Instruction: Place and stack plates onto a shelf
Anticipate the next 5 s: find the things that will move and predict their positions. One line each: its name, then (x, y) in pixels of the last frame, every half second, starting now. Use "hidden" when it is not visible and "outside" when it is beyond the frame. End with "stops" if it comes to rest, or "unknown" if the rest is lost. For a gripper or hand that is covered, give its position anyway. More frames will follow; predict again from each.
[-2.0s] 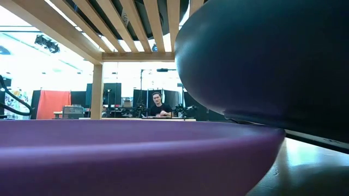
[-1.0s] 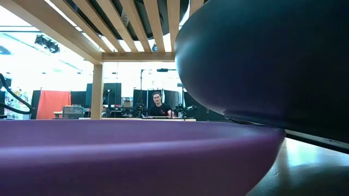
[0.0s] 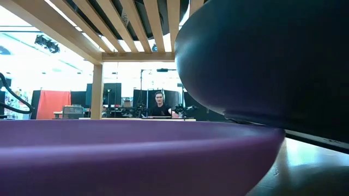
purple plate: (136, 157) (136, 157) (136, 157) (136, 157) (136, 157) (131, 156) (112, 137) (126, 73) (111, 73) (83, 70) (56, 34)
black plate: (272, 69) (272, 69) (272, 69) (272, 69) (272, 69) (273, 69) (281, 71) (299, 81) (305, 118) (302, 152) (302, 152)

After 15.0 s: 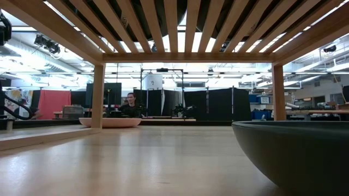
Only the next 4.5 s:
black plate: (302, 152) (302, 152) (302, 152) (302, 152) (302, 152) (305, 152) (308, 152) (308, 148) (311, 128) (313, 96)

